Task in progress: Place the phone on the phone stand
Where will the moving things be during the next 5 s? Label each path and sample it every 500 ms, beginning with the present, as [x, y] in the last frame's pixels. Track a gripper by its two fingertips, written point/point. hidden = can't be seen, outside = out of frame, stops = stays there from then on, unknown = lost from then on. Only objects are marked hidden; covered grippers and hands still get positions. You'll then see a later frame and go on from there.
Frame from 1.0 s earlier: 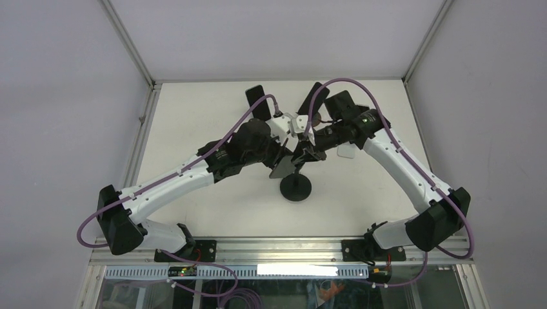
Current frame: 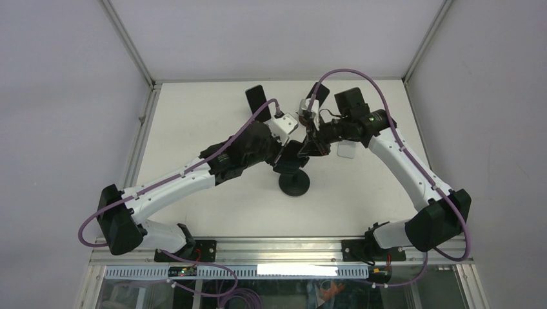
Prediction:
black smartphone: [291, 158] [290, 157] [290, 155] [289, 156] [287, 156] [287, 155] [287, 154] [287, 155] [289, 154] [293, 142] [296, 142]
robot's right gripper: [300, 153]/[300, 151] [301, 152]/[301, 151] [300, 150]/[301, 149] [299, 149]/[299, 148] [298, 149]/[299, 148] [298, 148]/[298, 147] [297, 145]/[298, 144] [297, 146]/[298, 145] [297, 147]/[298, 146] [304, 135]/[305, 134] [304, 135]/[305, 134]

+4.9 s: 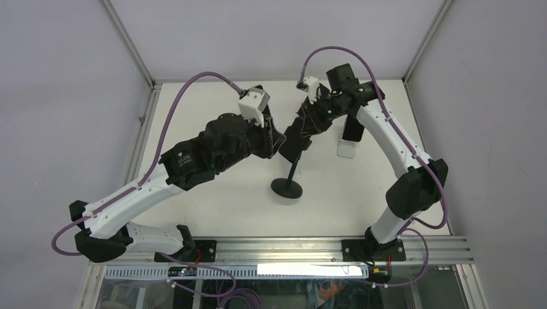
black smartphone: [294, 141] [307, 142] [347, 133] [398, 131] [404, 137] stops
black round-base phone stand: [289, 172] [301, 169] [343, 156] [391, 153] [396, 156] stops
robot's left gripper: [280, 135]/[286, 137] [267, 159]/[278, 166] [257, 172]/[267, 177] [255, 174]/[265, 179] [253, 174]/[266, 180] [249, 155]/[270, 166] [217, 115]/[238, 116] [204, 106]/[220, 102] [191, 103]/[210, 106] [191, 109]/[210, 112] [193, 113]/[212, 116]
robot's right gripper: [304, 134]/[305, 133] [314, 138]/[315, 137] [356, 129]/[357, 128] [410, 128]/[412, 127] [409, 131]/[418, 128] [412, 129]/[434, 123] [413, 104]/[437, 102] [350, 97]/[369, 91] [351, 109]/[375, 93] [364, 99]/[395, 88] [361, 102]/[391, 92]

